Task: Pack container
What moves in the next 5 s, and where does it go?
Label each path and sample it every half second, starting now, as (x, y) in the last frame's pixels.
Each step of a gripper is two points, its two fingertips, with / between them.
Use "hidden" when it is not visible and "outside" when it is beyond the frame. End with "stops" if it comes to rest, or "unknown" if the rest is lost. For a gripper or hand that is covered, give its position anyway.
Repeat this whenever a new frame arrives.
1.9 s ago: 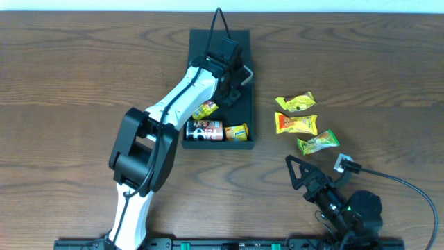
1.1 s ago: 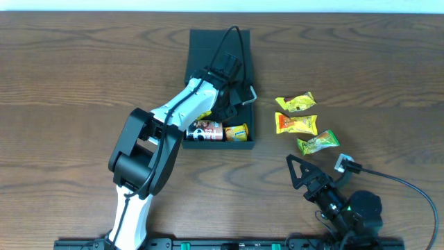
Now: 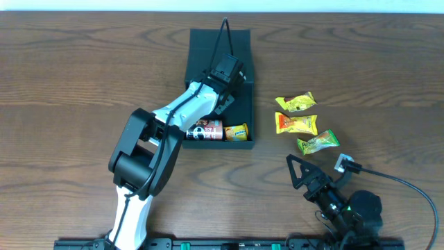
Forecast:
robot's left gripper: (213, 94)/(213, 94) (212, 87)/(212, 87) (206, 78)/(206, 78) (139, 83)/(140, 83) (161, 116)/(162, 116) (179, 118)/(179, 118) (185, 126)/(186, 126) (160, 104)/(161, 104) (162, 85)/(162, 84) (182, 78)/(183, 77) (181, 89)/(181, 89)
robot's right gripper: (289, 157)/(301, 166) (289, 157)/(301, 166) (297, 151)/(302, 154) (292, 127)/(292, 127) (270, 87)/(270, 87) (252, 96)/(252, 96) (254, 98)/(254, 98) (262, 71)/(262, 71) (226, 89)/(226, 89) (232, 91)/(232, 91) (228, 101)/(229, 100)

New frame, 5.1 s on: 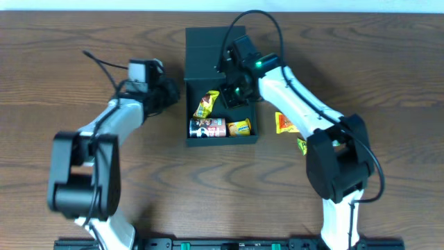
yellow and brown snack packet: hidden (296, 103) (296, 103) (296, 103) (296, 103) (296, 103) (296, 103) hidden (296, 103) (296, 99) (284, 85)
robot's left gripper: (176, 91)/(176, 91) (146, 83)/(147, 83) (146, 89)/(146, 88) (146, 89)/(146, 89) (146, 89)/(146, 89) (146, 91)/(147, 91) (146, 91)/(147, 91) (146, 91)/(147, 91) (146, 92)/(147, 92) (146, 96)/(147, 96) (145, 96)/(146, 96)
robot's right gripper: (222, 105)/(226, 104) (216, 96)/(224, 95) (214, 100)/(223, 99) (207, 95)/(215, 94) (201, 96)/(206, 95) (197, 98)/(197, 98) (190, 102)/(199, 98) (253, 67)/(279, 61) (285, 96)/(301, 102) (296, 93)/(297, 94) (289, 73)/(289, 73)

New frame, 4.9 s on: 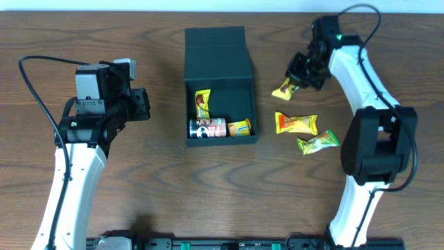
yellow and brown snack packet: (291, 85) (243, 79) (222, 85) (215, 98) (217, 105) stops
robot's right gripper: (290, 79)/(290, 79) (244, 64)/(244, 64) (222, 97)/(222, 97) (216, 93)/(216, 93) (219, 104)/(219, 104) (218, 103)/(218, 103) (210, 107)/(218, 103) (257, 63)/(270, 59) (313, 75)/(331, 70) (313, 140)/(325, 144) (306, 144)/(315, 151)

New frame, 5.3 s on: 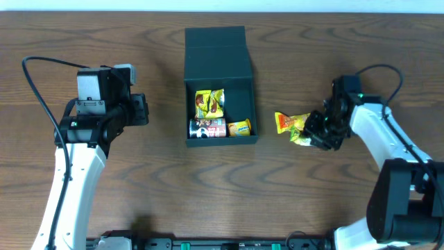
green snack packet: (309, 136) (310, 137) (311, 135) (310, 131) (309, 129) (308, 130) (306, 130) (297, 129) (281, 115) (266, 100) (263, 112)
yellow and orange snack packet: (295, 122) (295, 122) (294, 121) (292, 118) (291, 116) (291, 117) (291, 116) (290, 112) stops
robot's left gripper: (142, 103)/(143, 103) (142, 103)/(143, 103) (142, 102)/(143, 102) (142, 101)/(143, 101) (141, 101)/(143, 101) (142, 103)/(144, 103) (138, 102)/(149, 102) (138, 102)/(149, 102) (138, 104)/(149, 104) (138, 106)/(149, 105) (139, 110)/(149, 109)
robot's right gripper: (302, 135)/(310, 141) (316, 141)/(316, 141) (312, 142)/(312, 142) (313, 104)/(316, 104) (307, 120)/(323, 108) (303, 127)/(318, 115) (305, 128)/(312, 122) (301, 126)/(301, 126) (292, 110)/(292, 110) (251, 83)/(251, 83) (265, 96)/(273, 98)

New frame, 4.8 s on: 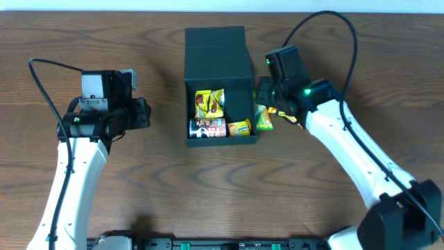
green snack packet: (262, 112) (264, 112) (263, 111) (264, 93) (257, 74) (235, 88) (229, 99) (230, 104) stops
robot's right gripper: (265, 92)/(269, 93) (263, 106)/(270, 107) (265, 108)/(268, 108) (272, 99)/(272, 99) (247, 81)/(247, 81) (232, 91)/(232, 91) (231, 99)/(231, 99) (233, 104)/(233, 104) (227, 104)/(236, 106) (221, 89)/(233, 90) (238, 97)/(238, 97)

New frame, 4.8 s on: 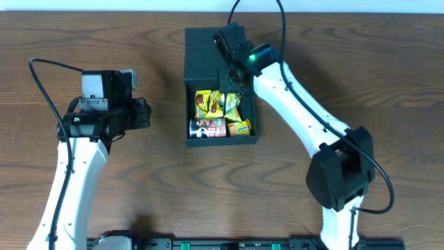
green snack packet: (233, 105) (233, 105) (231, 104) (226, 103) stops
yellow and orange snack packet: hidden hidden (293, 109) (293, 109) (293, 109) (293, 109) (293, 109) (293, 108) (287, 107) (270, 104) (253, 101)
robot's right gripper: (234, 85)/(234, 85) (241, 102)/(241, 102) (239, 106)/(239, 106) (237, 107)/(237, 107) (273, 58)/(273, 58) (300, 103)/(309, 102) (293, 106)/(303, 103) (290, 111)/(298, 108) (294, 106)/(294, 106) (251, 77)/(251, 77) (239, 101)/(239, 101)

